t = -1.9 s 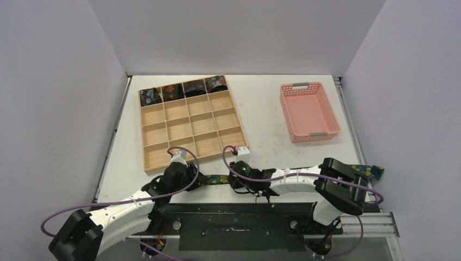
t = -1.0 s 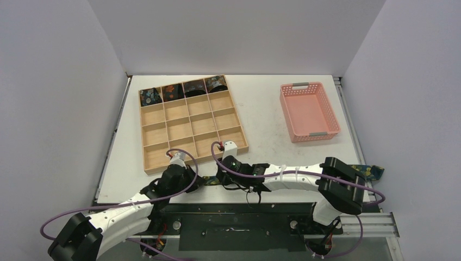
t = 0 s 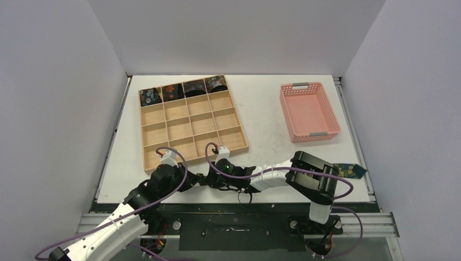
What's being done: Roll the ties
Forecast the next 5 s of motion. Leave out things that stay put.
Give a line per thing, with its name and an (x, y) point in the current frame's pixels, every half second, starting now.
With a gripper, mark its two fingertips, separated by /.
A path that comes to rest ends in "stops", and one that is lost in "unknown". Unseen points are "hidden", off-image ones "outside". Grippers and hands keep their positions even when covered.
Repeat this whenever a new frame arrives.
dark blue tie with yellow flowers: (285, 174) (280, 175) (278, 175) (278, 174) (280, 174) (280, 174) (278, 174) stops
robot's left gripper: (199, 178)/(199, 178) (194, 178)/(194, 178) (193, 176)/(193, 176) (196, 177)/(196, 177) (205, 179)/(205, 179) (205, 176)/(212, 176) (194, 174)/(200, 172) (181, 179)/(188, 176) (182, 182)/(189, 178) (189, 176)/(191, 175) (200, 183)/(200, 183)
robot's right gripper: (205, 181)/(205, 181) (192, 187)/(192, 187) (197, 184)/(198, 184) (221, 175)/(223, 175) (239, 175)/(241, 174) (239, 175)/(242, 175) (218, 174)/(227, 172) (200, 175)/(208, 172) (208, 178)/(211, 177) stops

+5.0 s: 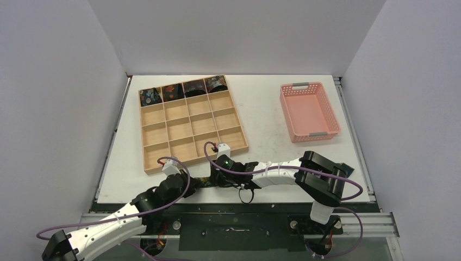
robot's left gripper: (200, 183)/(200, 183) (199, 184)/(199, 184) (198, 184)/(198, 184) (191, 184)/(195, 181) (183, 188)/(192, 183) (191, 185)/(195, 182) (195, 183)/(195, 183) (194, 183)/(195, 183) (192, 180)/(192, 180) (189, 180)/(189, 180) (188, 180)/(188, 180)
robot's right gripper: (210, 180)/(213, 179) (209, 180)/(212, 179) (203, 178)/(203, 178) (204, 179)/(204, 179) (205, 179)/(205, 179) (206, 180)/(206, 179) (208, 181)/(209, 181) (212, 179)/(217, 177) (215, 179)/(218, 178) (206, 178)/(206, 178) (200, 183)/(200, 183)

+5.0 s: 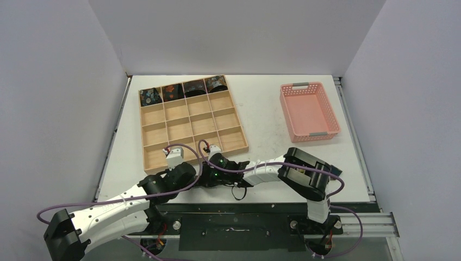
robot's left gripper: (189, 180)/(189, 180) (195, 177)/(195, 177) (193, 175)/(193, 175) (194, 174)/(194, 174) (201, 175)/(202, 175) (203, 175)/(214, 178) (202, 172)/(217, 173) (196, 170)/(196, 170) (205, 170)/(205, 170) (200, 169)/(200, 169) (188, 175)/(199, 171)
robot's right gripper: (198, 183)/(198, 183) (192, 183)/(192, 183) (202, 180)/(202, 180) (231, 172)/(231, 172) (246, 172)/(247, 172) (249, 172)/(249, 172) (248, 172)/(248, 172) (232, 173)/(232, 173) (211, 174)/(211, 174) (204, 176)/(205, 176) (208, 176)/(208, 176)

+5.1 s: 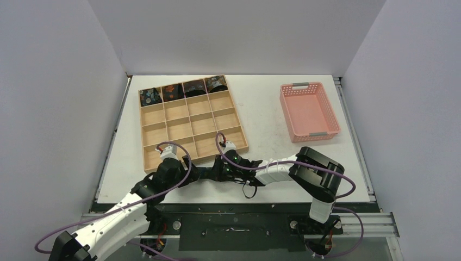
robot's left gripper: (188, 177)/(199, 172) (189, 173)/(201, 169) (188, 171)/(199, 166) (182, 175)/(192, 169) (181, 178)/(191, 171) (181, 177)/(192, 171) (183, 173)/(196, 165) (183, 174)/(196, 166) (185, 173)/(197, 165) (191, 170)/(201, 164) (200, 166)/(203, 164)
robot's right gripper: (208, 176)/(208, 176) (211, 176)/(211, 176) (215, 178)/(217, 177) (203, 183)/(203, 183) (202, 175)/(203, 175) (204, 177)/(206, 176) (209, 160)/(213, 159) (207, 166)/(212, 166) (211, 167)/(215, 167) stops

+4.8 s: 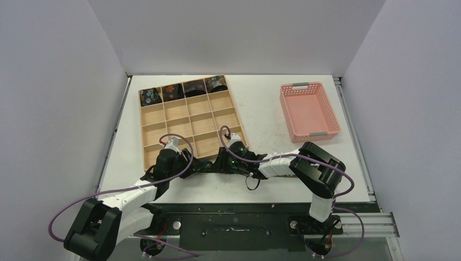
dark blue tie with yellow flowers: (262, 169) (262, 170) (259, 170) (254, 172) (251, 172) stops
robot's left gripper: (197, 168)/(203, 164) (200, 166)/(201, 165) (191, 168)/(193, 168) (184, 169)/(186, 169) (190, 170)/(191, 170) (197, 174)/(202, 175) (196, 175)/(210, 176) (192, 170)/(192, 170) (200, 172)/(200, 172) (198, 171)/(202, 170) (177, 173)/(192, 165)
robot's right gripper: (212, 166)/(215, 166) (216, 167)/(219, 167) (241, 165)/(245, 164) (254, 169)/(258, 168) (260, 170)/(264, 170) (262, 170)/(266, 170) (263, 170)/(267, 170) (261, 170)/(264, 170) (256, 170)/(259, 170) (233, 170)/(238, 170) (199, 172)/(203, 171)

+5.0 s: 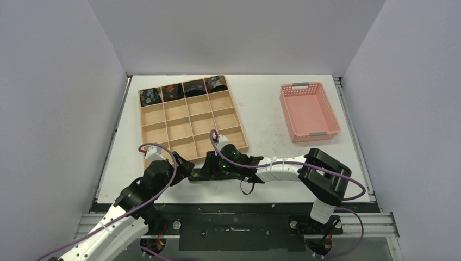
robot's left gripper: (177, 173)/(192, 165) (176, 181)/(191, 172) (181, 179)/(195, 171) (186, 176)/(196, 169) (195, 173)/(198, 171) (195, 173)/(196, 172) (191, 170)/(193, 170) (188, 171)/(191, 171) (198, 171)/(201, 172) (201, 172)/(212, 174) (200, 169)/(207, 168)
robot's right gripper: (199, 172)/(203, 171) (201, 175)/(204, 174) (203, 173)/(206, 173) (204, 174)/(207, 173) (204, 174)/(207, 173) (216, 172)/(221, 171) (248, 172)/(253, 172) (259, 172)/(265, 172) stops

